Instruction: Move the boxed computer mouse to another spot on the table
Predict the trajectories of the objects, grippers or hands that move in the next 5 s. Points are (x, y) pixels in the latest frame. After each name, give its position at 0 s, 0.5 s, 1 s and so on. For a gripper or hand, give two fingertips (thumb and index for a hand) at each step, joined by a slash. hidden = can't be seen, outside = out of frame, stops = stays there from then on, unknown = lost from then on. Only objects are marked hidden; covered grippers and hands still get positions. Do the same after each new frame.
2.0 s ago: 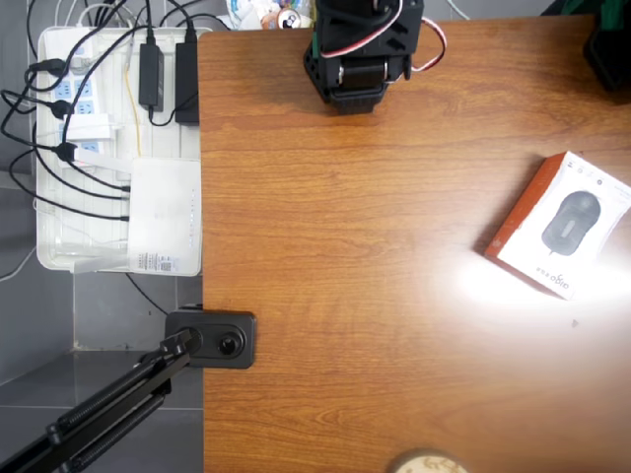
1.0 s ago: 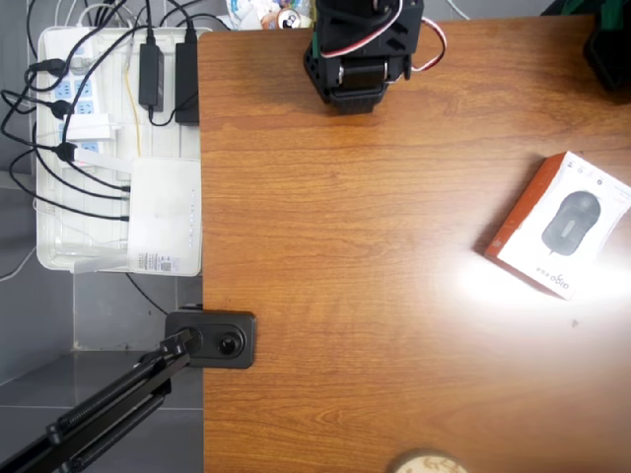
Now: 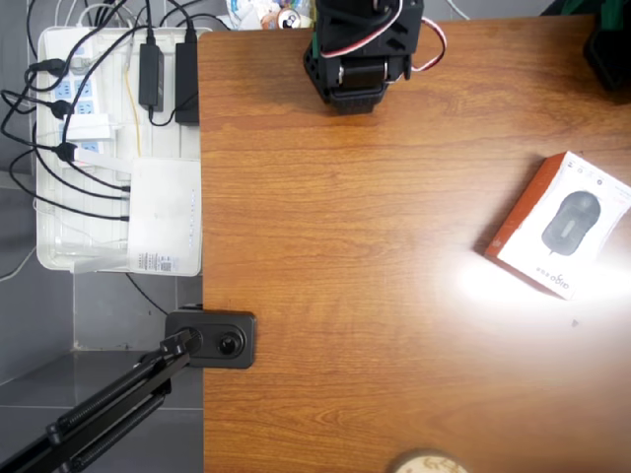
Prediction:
black robot gripper: outside outside outside outside outside outside outside (582, 123)/(616, 146) (546, 164)/(597, 188) (513, 195)/(597, 232) (507, 193)/(621, 246)

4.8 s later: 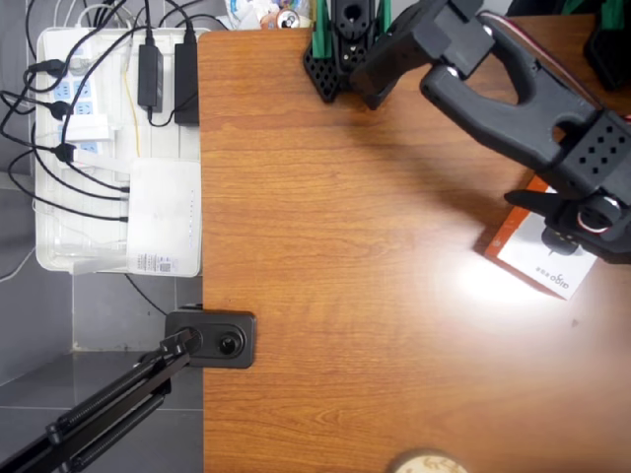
boxed computer mouse: (562, 224) (562, 224) (575, 236) (534, 310) (384, 302) (311, 230) (302, 219) (302, 228) (303, 239) (305, 250) (305, 250)
black robot gripper: (504, 196)/(619, 251) (511, 189)/(623, 238) (534, 196)/(628, 235) (516, 264)/(576, 311) (399, 260)/(410, 326) (329, 199)/(323, 269) (319, 188)/(311, 264) (318, 209)/(306, 304) (318, 237)/(302, 355) (317, 264)/(298, 405) (332, 194)/(319, 270)

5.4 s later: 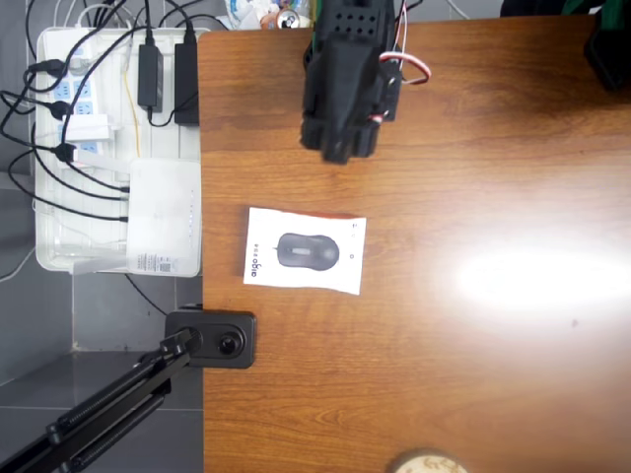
black robot gripper: (343, 138)/(335, 163) (348, 162)/(340, 216) (343, 175)/(325, 263) (337, 158)/(308, 247) outside outside outside outside outside outside outside
human hand: outside outside outside (571, 18)/(587, 37) (550, 10)/(569, 14) outside outside outside outside outside outside

